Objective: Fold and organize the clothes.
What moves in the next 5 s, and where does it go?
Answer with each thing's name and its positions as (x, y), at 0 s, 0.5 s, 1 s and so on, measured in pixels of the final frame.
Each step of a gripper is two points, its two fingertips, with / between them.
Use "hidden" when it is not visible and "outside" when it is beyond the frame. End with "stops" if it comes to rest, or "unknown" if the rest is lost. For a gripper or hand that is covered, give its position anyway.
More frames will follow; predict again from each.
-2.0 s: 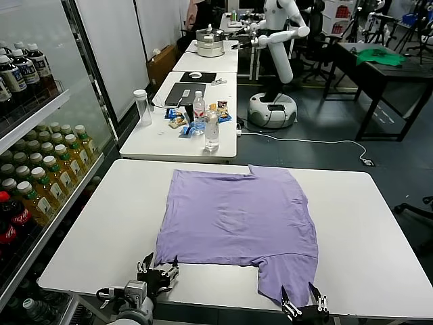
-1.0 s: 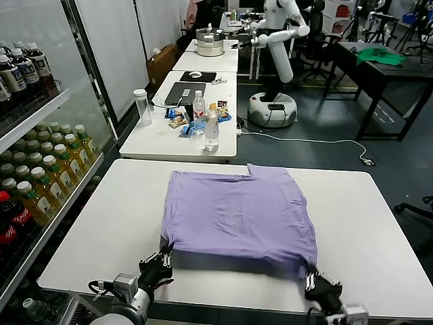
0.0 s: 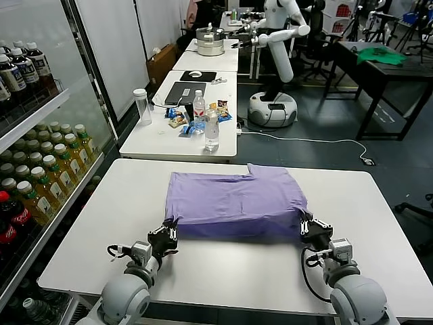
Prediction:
purple T-shirt: (237, 204) (238, 205) (238, 205) (238, 206) (236, 208) (241, 222) (245, 238) stops
robot's left gripper: (174, 220)/(176, 221) (167, 213)/(180, 216) (162, 220)/(186, 225) (163, 223)/(181, 226) (170, 227)/(174, 227) (169, 237)/(171, 237) (165, 248)/(169, 249) (156, 225)/(178, 230) (157, 198)/(182, 202) (164, 189)/(187, 193) (161, 192)/(183, 195)
robot's right gripper: (303, 211)/(301, 211) (312, 208)/(297, 211) (330, 221)/(303, 225) (317, 232)/(299, 234) (309, 241)/(305, 241) (321, 263)/(319, 263) (346, 269)/(335, 270) (369, 233)/(337, 235) (341, 198)/(314, 199) (309, 185)/(286, 186) (291, 187)/(275, 187)

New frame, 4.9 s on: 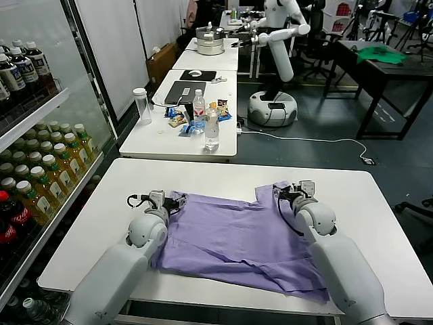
purple T-shirt: (244, 240) (244, 241) (244, 241) (244, 241) (244, 246) (243, 254) (243, 257) (243, 257) (235, 254) (205, 246) (195, 243)
robot's left gripper: (161, 192)/(183, 195) (170, 198)/(182, 199) (179, 202)/(180, 202) (172, 199)/(174, 199) (171, 207)/(172, 207) (171, 220)/(173, 220) (163, 220)/(176, 222) (157, 226)/(180, 229) (164, 233)/(172, 234) (140, 224)/(142, 224) (127, 201)/(128, 200)
robot's right gripper: (293, 186)/(275, 186) (283, 191)/(278, 191) (280, 192)/(279, 192) (288, 183)/(287, 183) (307, 199)/(305, 199) (312, 220)/(310, 220) (323, 230)/(305, 229) (335, 237)/(306, 236) (337, 235)/(308, 235) (338, 231)/(309, 231) (341, 233)/(312, 232)

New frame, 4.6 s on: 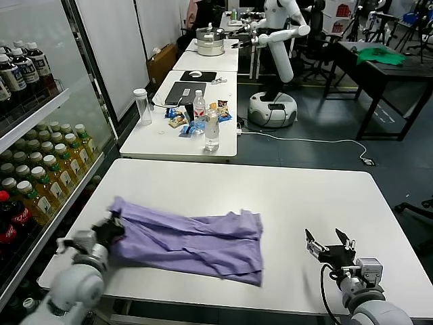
purple T-shirt: (188, 242) (198, 243) (210, 243) (214, 245) (214, 245) (214, 245) (214, 245) (208, 243) (192, 234) (130, 208) (154, 213)
robot's left gripper: (124, 214)/(126, 214) (143, 201)/(145, 201) (198, 207)/(200, 207) (228, 212)/(232, 210) (209, 214)/(226, 210) (164, 219)/(189, 220) (164, 234)/(185, 236) (176, 236)/(182, 236) (166, 221)/(168, 220) (115, 188)/(116, 187) (161, 195)/(162, 194)

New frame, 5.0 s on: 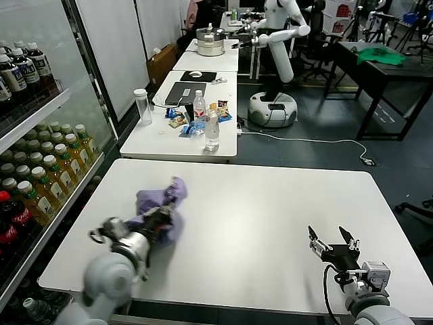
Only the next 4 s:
purple T-shirt: (156, 213) (180, 225) (191, 233) (191, 233) (192, 233) (204, 228) (218, 222) (234, 217) (249, 212)
robot's left gripper: (166, 197)/(167, 196) (216, 217)/(223, 218) (202, 217)/(227, 221) (150, 216)/(178, 217) (132, 220)/(162, 219) (131, 223)/(161, 222) (134, 228)/(164, 227) (141, 230)/(171, 230) (153, 228)/(183, 230)
robot's right gripper: (342, 229)/(312, 228) (341, 227)/(311, 226) (320, 224)/(292, 224) (264, 224)/(239, 225) (237, 220)/(222, 219) (236, 216)/(233, 216) (265, 196)/(263, 197) (298, 180)/(286, 183) (343, 200)/(313, 203)

